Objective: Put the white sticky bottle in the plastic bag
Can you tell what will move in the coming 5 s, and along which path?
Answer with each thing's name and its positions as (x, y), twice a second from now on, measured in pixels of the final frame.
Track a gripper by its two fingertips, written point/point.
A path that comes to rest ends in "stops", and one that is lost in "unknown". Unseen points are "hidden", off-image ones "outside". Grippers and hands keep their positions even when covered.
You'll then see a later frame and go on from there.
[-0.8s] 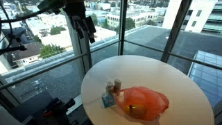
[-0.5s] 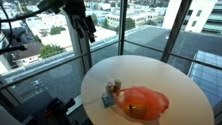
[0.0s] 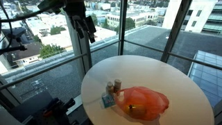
small white-capped bottle: (110, 88) (110, 88) (110, 88) (110, 88) (110, 88) (110, 88) (110, 88) (110, 88) (110, 88) (110, 87) (111, 78)
gripper: (92, 43)/(83, 39) (97, 46)/(88, 42) (102, 61)/(94, 54) (107, 74)/(99, 66) (107, 77)/(99, 69) (110, 77)/(103, 69) (112, 81)/(105, 73) (112, 85)/(106, 77) (111, 87)/(106, 80) (110, 86)/(108, 82) (112, 77)/(109, 73)

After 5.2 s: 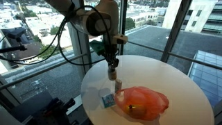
small white-capped bottle: (112, 74) (120, 70) (128, 74) (133, 84) (134, 91) (136, 93) (135, 91) (133, 90) (132, 93) (132, 95) (133, 99)
gripper: (113, 71)/(110, 68) (120, 64)/(117, 61) (129, 72)/(127, 67) (134, 82)/(131, 76) (134, 89)/(132, 83) (137, 92)/(135, 85) (137, 90)/(135, 84) (134, 87)/(131, 82) (133, 91)/(131, 86) (133, 94)/(131, 89) (134, 97)/(132, 91)

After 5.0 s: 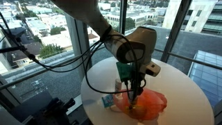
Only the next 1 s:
gripper: (134, 97)/(132, 91) (136, 96)/(131, 84) (132, 85)/(126, 75)

